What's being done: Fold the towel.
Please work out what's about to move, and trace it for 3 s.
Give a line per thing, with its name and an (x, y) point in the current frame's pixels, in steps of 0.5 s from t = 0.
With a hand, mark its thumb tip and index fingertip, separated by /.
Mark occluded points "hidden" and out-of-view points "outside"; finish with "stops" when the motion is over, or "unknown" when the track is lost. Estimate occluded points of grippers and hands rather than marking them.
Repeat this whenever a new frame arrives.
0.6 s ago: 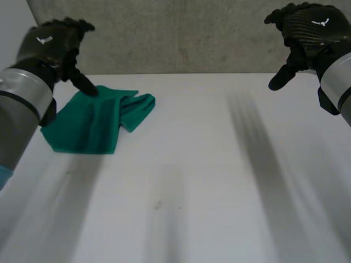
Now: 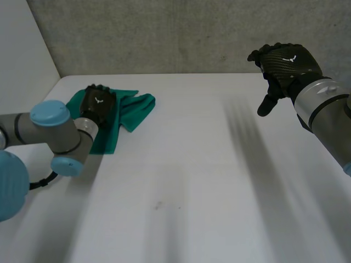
green towel: (94, 119) (113, 101) (131, 83) (155, 87) (207, 139) (190, 181) (195, 180)
left hand: (111, 111)/(114, 95) outside outside outside (114, 138)/(119, 115) (139, 172)/(152, 126) (158, 182)/(163, 152)
right hand: (261, 113)/(249, 59) (216, 129)/(211, 83) (172, 144)/(174, 107) (176, 125)/(176, 99) (232, 124)/(220, 105) (226, 170)/(214, 150) (228, 171)/(215, 151)

